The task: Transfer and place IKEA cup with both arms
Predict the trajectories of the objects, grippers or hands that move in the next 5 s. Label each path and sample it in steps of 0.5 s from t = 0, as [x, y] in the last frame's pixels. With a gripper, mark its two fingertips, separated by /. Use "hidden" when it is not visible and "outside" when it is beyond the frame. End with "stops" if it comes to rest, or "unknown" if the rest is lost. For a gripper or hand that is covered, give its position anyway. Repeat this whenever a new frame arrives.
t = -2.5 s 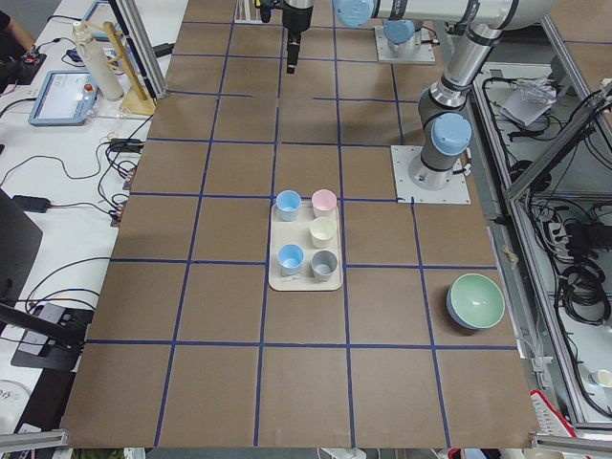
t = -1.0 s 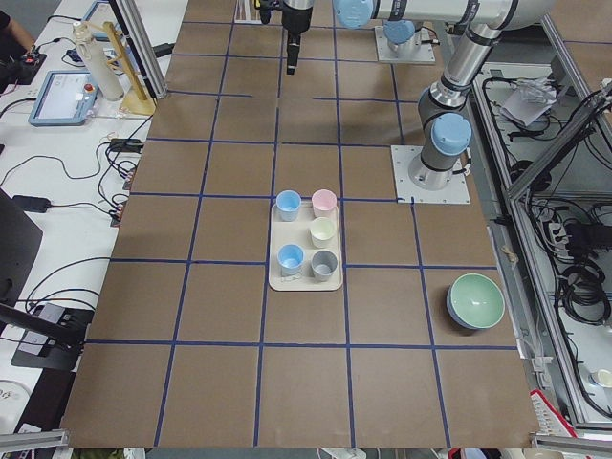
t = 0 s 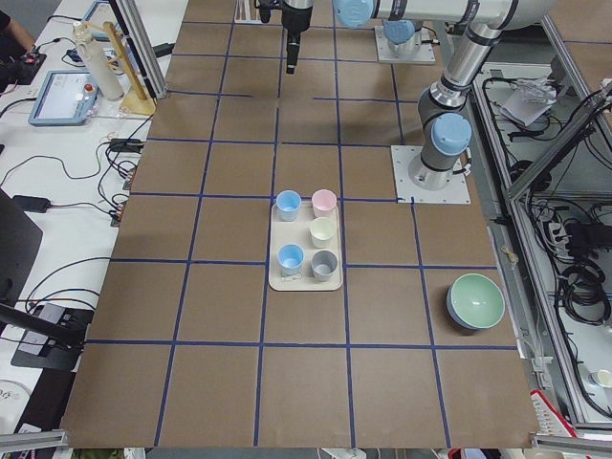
robot's left gripper: [290, 74]/[290, 55] [289, 74]/[290, 55] [288, 78]/[289, 59] [287, 82]/[288, 63] [283, 95]/[284, 73] [280, 114]/[279, 86] [274, 97]/[270, 65] [275, 37]/[271, 4] [284, 11]/outside [287, 1]/outside outside
robot's right gripper: outside outside outside outside [283, 9]/[278, 5] outside/[284, 5] outside outside stops

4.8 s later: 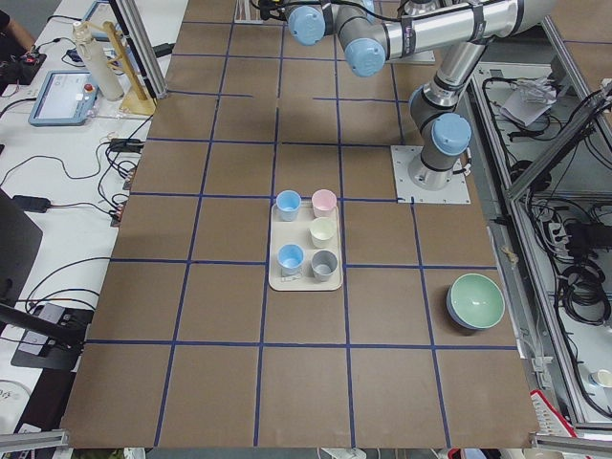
yellow cup: hidden hidden hidden hidden hidden hidden [274, 45] [265, 96] [267, 147] [269, 198] [275, 219]
robot's left gripper: [286, 0]/outside outside outside outside outside outside [272, 34]/[272, 33] [262, 84]/[262, 83] [259, 133]/[259, 133] [265, 188]/[265, 188] [284, 213]/[284, 213]
robot's right gripper: outside outside/[285, 1] outside/[286, 1] outside/[286, 1] outside/[287, 3] outside outside/[274, 1] outside outside outside outside

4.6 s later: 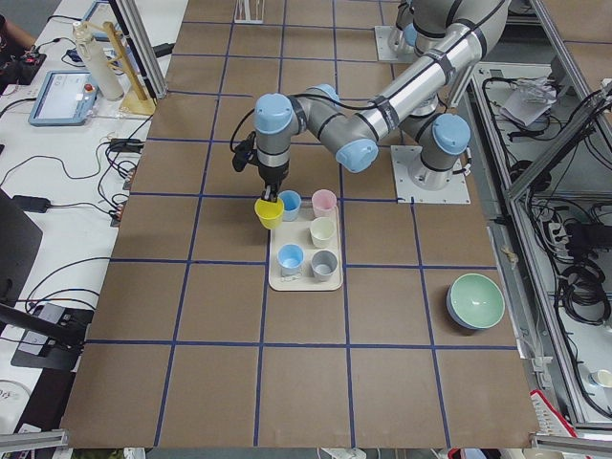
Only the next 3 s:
yellow cup: [270, 213] [277, 222] [284, 230] [289, 233] stops
robot's left gripper: [274, 200]/[274, 200] [287, 216]/[287, 215] [291, 222]/[293, 214] [290, 205]/[294, 179] [296, 134]/[294, 111] [294, 78]/[292, 59] [296, 71]/[295, 52]

